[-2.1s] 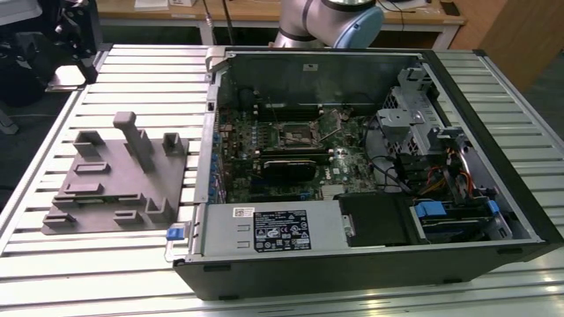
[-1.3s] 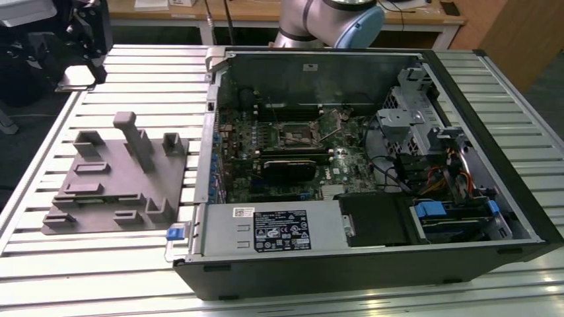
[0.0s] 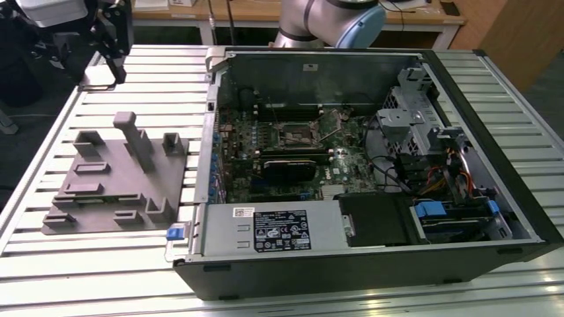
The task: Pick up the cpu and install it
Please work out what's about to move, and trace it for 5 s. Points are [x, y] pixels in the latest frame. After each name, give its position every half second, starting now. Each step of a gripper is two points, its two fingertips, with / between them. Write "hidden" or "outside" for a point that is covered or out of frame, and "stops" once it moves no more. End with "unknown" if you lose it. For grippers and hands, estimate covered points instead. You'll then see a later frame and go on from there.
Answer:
silver square CPU: [98, 77] [106, 77] [113, 77] [120, 77] [127, 77] [135, 77] [144, 77] [152, 77] [160, 77] [169, 77] [177, 77]
gripper: [128, 93]/[95, 95] [135, 93]/[102, 95] [142, 93]/[109, 95] [150, 93]/[117, 95] [157, 93]/[124, 95] [164, 92]/[131, 94] [171, 92]/[138, 94] [179, 92]/[146, 94] [186, 92]/[153, 94] [194, 92]/[161, 94] [202, 91]/[170, 93]

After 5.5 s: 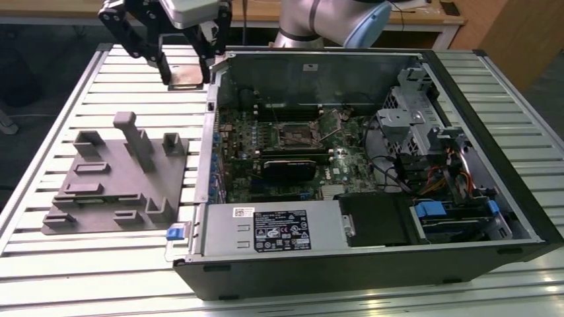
silver square CPU: [186, 77] [194, 77] [202, 77] [211, 77] [219, 77] [228, 77] [238, 77] [247, 77] [257, 77] [267, 77] [275, 78]
gripper: [210, 91]/[178, 93] [217, 91]/[185, 93] [225, 91]/[193, 93] [233, 91]/[201, 92] [241, 90]/[209, 92] [249, 90]/[218, 92] [258, 90]/[226, 92] [266, 90]/[235, 92] [276, 89]/[244, 91] [285, 89]/[254, 91] [295, 89]/[264, 91]

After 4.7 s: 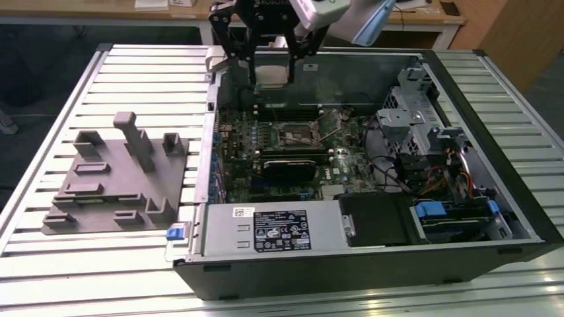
silver square CPU: [271, 77] [277, 78] [283, 80] [289, 82] [292, 85] [294, 90] [296, 94] [298, 97] [300, 101] [302, 104] [305, 108]
gripper: [289, 89]/[258, 91] [298, 89]/[267, 91] [304, 90]/[274, 91] [306, 93]/[276, 95] [307, 98]/[278, 99] [309, 101]/[280, 103] [311, 105]/[282, 107] [313, 108]/[285, 110] [316, 111]/[288, 113] [317, 114]/[290, 116] [319, 118]/[292, 119]

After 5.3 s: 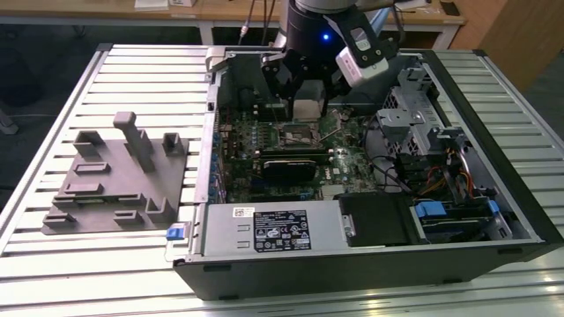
silver square CPU: [306, 110] [307, 113] [309, 117] [309, 120] [309, 122] [308, 122] [307, 122] [306, 120] [305, 118] stops

